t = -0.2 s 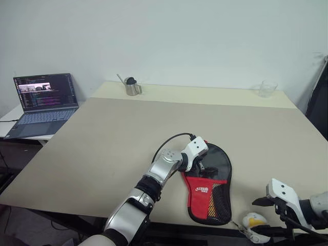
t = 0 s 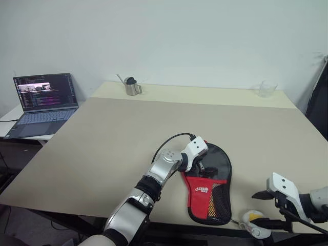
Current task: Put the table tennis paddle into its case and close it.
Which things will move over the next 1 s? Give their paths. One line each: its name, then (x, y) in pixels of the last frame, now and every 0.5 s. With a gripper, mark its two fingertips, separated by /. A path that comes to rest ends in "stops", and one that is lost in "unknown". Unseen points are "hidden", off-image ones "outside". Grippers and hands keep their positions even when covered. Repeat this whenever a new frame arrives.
white and yellow plush zipper charm: (255, 224) (223, 241) (221, 240)
left gripper: (210, 157)/(218, 170) (209, 156)/(217, 170) (171, 124)/(178, 141)
right gripper: (251, 197)/(250, 221) (251, 164)/(247, 186) (246, 151)/(242, 170)

